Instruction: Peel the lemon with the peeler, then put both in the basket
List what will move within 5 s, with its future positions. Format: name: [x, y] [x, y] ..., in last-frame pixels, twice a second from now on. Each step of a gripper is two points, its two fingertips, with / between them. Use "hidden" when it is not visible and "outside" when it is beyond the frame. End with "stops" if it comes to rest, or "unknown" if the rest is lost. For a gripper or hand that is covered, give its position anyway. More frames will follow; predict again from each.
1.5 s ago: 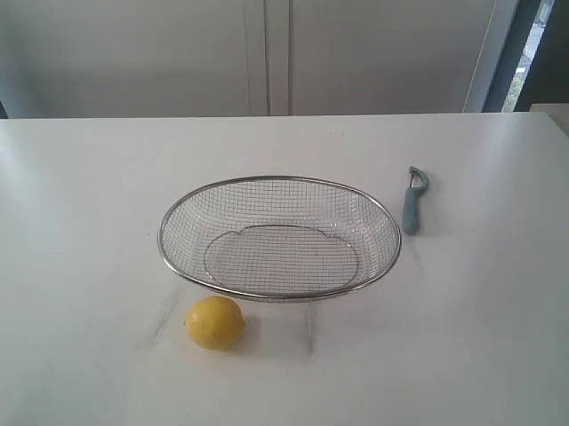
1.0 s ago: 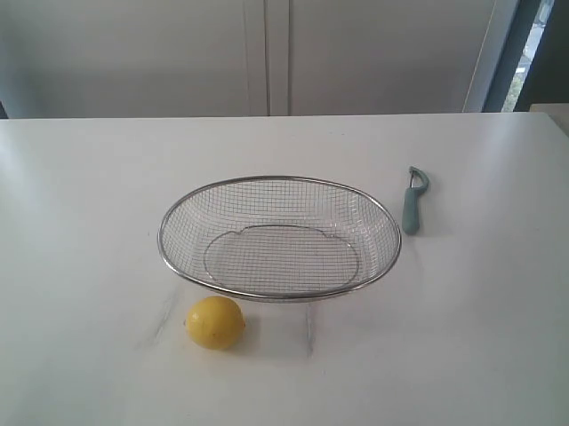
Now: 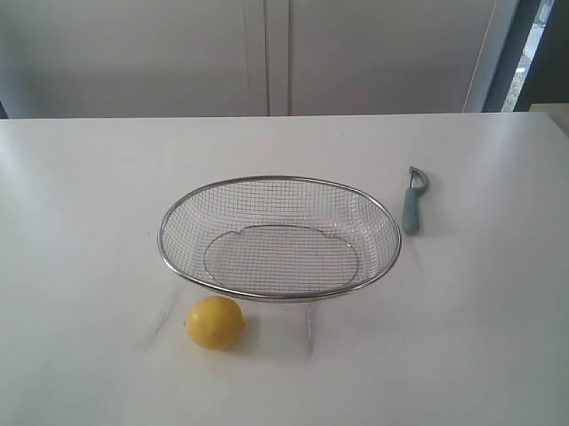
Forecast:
robot's right gripper: outside outside outside outside outside outside outside outside outside outside [506, 123]/[506, 123]

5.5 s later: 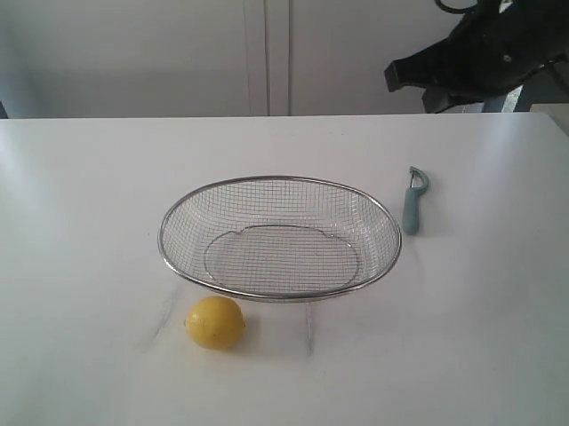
teal peeler: [413, 201] [413, 201] [413, 201] [413, 201] [413, 201] [415, 202] [417, 204] [421, 204] [427, 197] [438, 173] [447, 161]
robot's right gripper: [430, 108]/[430, 108] [406, 92]/[406, 92] [414, 140]/[414, 140] [426, 165]/[426, 165] [403, 181]/[429, 184] [401, 205]/[428, 209] [399, 215]/[425, 219] [409, 220]/[427, 222] [412, 205]/[431, 207] [422, 181]/[442, 183] [429, 179]/[450, 181]

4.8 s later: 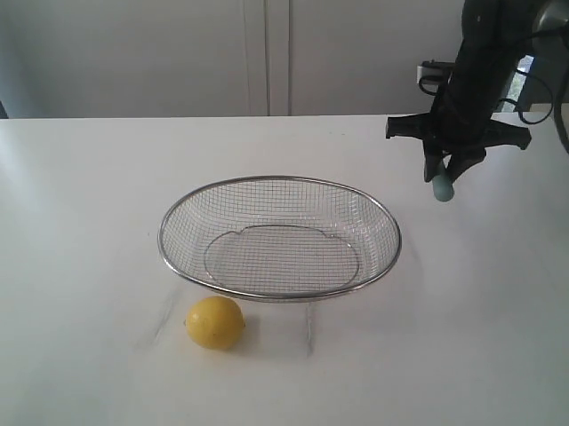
teal peeler: [444, 169] [453, 149] [454, 99] [438, 135] [421, 170] [405, 206] stops
robot's right gripper: [426, 180]/[447, 183] [434, 160]/[455, 162] [432, 104]/[455, 108] [433, 131]/[458, 134] [469, 181]/[497, 181] [406, 237]/[421, 227] stops

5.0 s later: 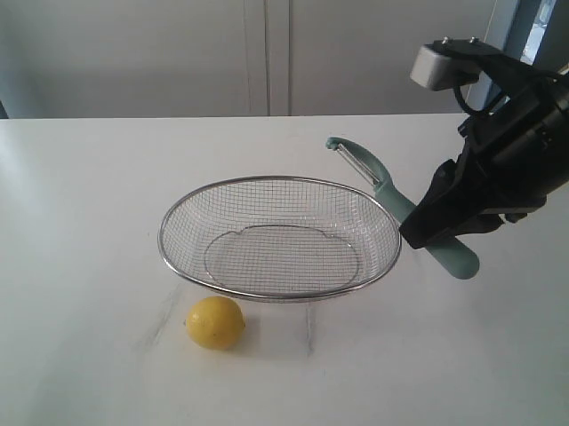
robot's left gripper: outside outside outside outside outside outside [24, 300]/[27, 300] [139, 308]/[141, 310] [165, 326]/[168, 328] [151, 298]/[176, 306] [148, 277]/[214, 290]

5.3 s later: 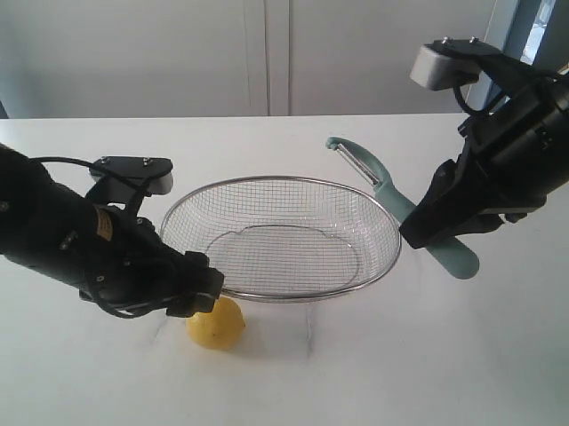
yellow lemon: [215, 322] [216, 322] [217, 323] [215, 327] [211, 337] [207, 346] [208, 343] [209, 341] [208, 343] [206, 343] hidden
robot's left gripper: [147, 298]/[215, 301] [171, 319]/[237, 322] [175, 310]/[250, 312] [183, 320]/[258, 325] [192, 323]/[264, 329] [194, 332]/[262, 337] [187, 332]/[255, 345] [191, 325]/[258, 340] [190, 333]/[256, 350] [194, 335]/[251, 349] [160, 327]/[212, 367]

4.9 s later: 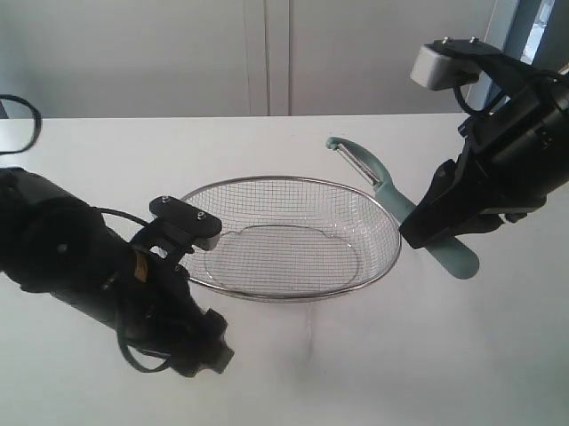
yellow lemon: hidden [106, 320] [110, 257] [133, 252] [156, 246] [170, 242] [171, 238] [172, 232] [173, 229] [170, 226] [168, 225]
teal peeler: [403, 207] [403, 207] [403, 207] [362, 212] [321, 216] [266, 225] [250, 233] [236, 240] [236, 233] [239, 224] [248, 202]
robot's left gripper: [171, 327]/[228, 355] [97, 301]/[130, 367] [111, 238]/[131, 303] [186, 232]/[183, 305] [185, 232]/[187, 302] [178, 234]/[198, 285] [177, 230]/[200, 279] [177, 224]/[202, 272] [178, 222]/[204, 268] [177, 218]/[206, 262] [169, 216]/[201, 257]
robot's right gripper: [405, 239]/[419, 228] [405, 239]/[419, 228] [405, 239]/[419, 228] [397, 206]/[413, 197] [343, 218]/[359, 216] [274, 261]/[292, 245] [258, 270]/[276, 252] [245, 278]/[264, 258] [243, 271]/[263, 251] [243, 271]/[263, 251] [244, 258]/[264, 238]

